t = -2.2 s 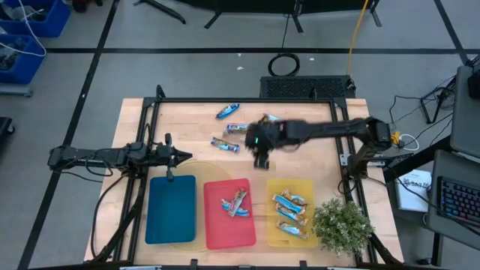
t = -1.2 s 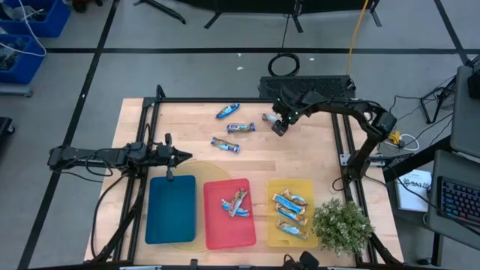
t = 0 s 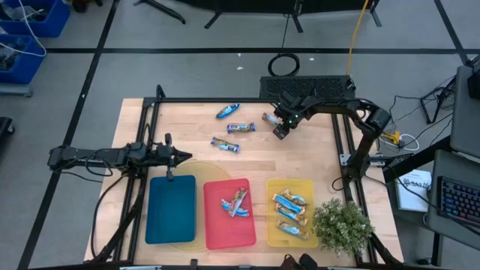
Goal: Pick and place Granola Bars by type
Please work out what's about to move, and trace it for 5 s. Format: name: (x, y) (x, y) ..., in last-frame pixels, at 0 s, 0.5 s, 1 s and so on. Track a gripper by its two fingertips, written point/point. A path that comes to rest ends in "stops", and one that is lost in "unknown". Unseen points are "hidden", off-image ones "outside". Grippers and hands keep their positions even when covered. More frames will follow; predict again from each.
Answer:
teal and brown granola bar: (274, 121) (266, 123) (246, 151) (243, 213) (234, 226) (232, 232) (234, 233) stops
robot's right gripper: (279, 130)/(284, 125) (273, 127)/(273, 127) (258, 152)/(258, 152) (257, 213)/(257, 213) (246, 233)/(246, 233) (244, 234)/(244, 233) (243, 232)/(241, 225) (259, 196)/(258, 187) (295, 146)/(298, 139) (306, 137)/(309, 131) (298, 160)/(298, 153)

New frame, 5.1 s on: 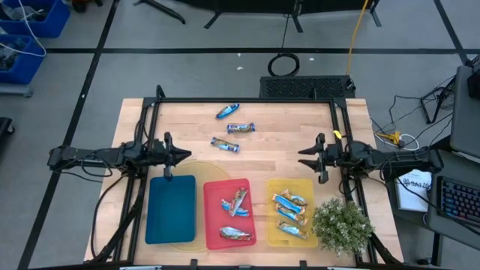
blue granola bar: (227, 111) (227, 111) (227, 111) (227, 111) (227, 111) (227, 111) (229, 110) (214, 129) (188, 167) (177, 187) (175, 193)
robot's left gripper: (191, 152)/(191, 154) (184, 127)/(185, 128) (201, 110)/(202, 111) (212, 109)/(218, 117) (214, 110)/(220, 118) (216, 109)/(222, 116) (220, 116)/(220, 116) (206, 123)/(206, 123) (168, 178)/(168, 178) (161, 201)/(161, 201) (164, 197)/(166, 201)

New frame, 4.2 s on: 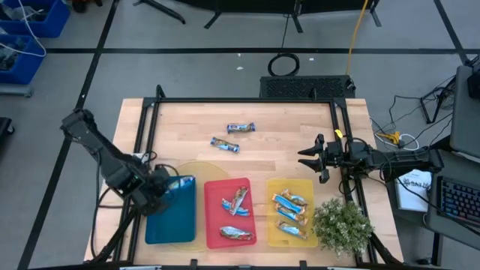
blue granola bar: (179, 184) (176, 190) (174, 196) (172, 202) stops
blue granola bar: (225, 145) (225, 145) (225, 145) (225, 145) (225, 145) (225, 145) (225, 145) (225, 145) (226, 146) (230, 145) (215, 152)
robot's left gripper: (166, 189)/(166, 189) (162, 199)/(162, 199) (177, 185)/(180, 190) (186, 148)/(189, 153) (196, 130)/(197, 132) (206, 125)/(206, 125) (213, 135)/(214, 139) (214, 140)/(217, 147) (216, 139)/(218, 145) (220, 144)/(220, 144) (210, 141)/(210, 142)

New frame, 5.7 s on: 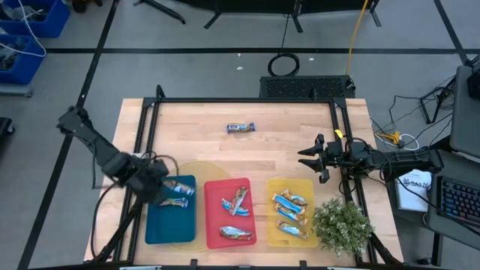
robot's left gripper: (165, 185)/(165, 185) (156, 192)/(156, 192) (164, 179)/(169, 184) (191, 131)/(197, 136) (209, 112)/(212, 115) (218, 120)/(221, 122) (223, 123)/(227, 126) (224, 125)/(227, 127) (233, 125)/(237, 127) (231, 127)/(234, 130) (232, 130)/(235, 132)

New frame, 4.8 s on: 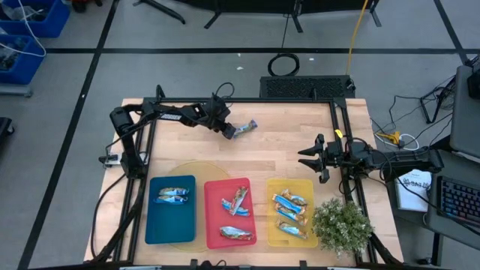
blue granola bar: (245, 129) (244, 128) (243, 126) (219, 151) (196, 176) (172, 200) (171, 212) (172, 217) stops
robot's left gripper: (231, 128)/(234, 130) (233, 132)/(236, 135) (235, 132)/(235, 132) (230, 129)/(230, 129) (184, 173)/(184, 173) (162, 206)/(162, 206) (164, 226)/(164, 226) (171, 215)/(172, 219) (179, 175)/(179, 175) (179, 158)/(179, 158) (182, 161)/(182, 162)

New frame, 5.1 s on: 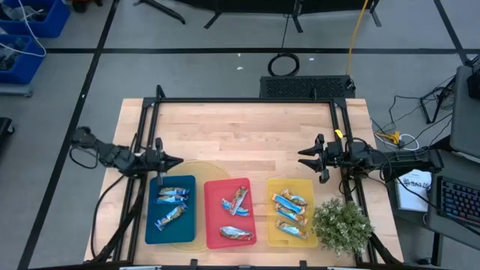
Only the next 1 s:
robot's left gripper: (183, 160)/(183, 161) (188, 153)/(188, 153) (191, 149)/(191, 150)

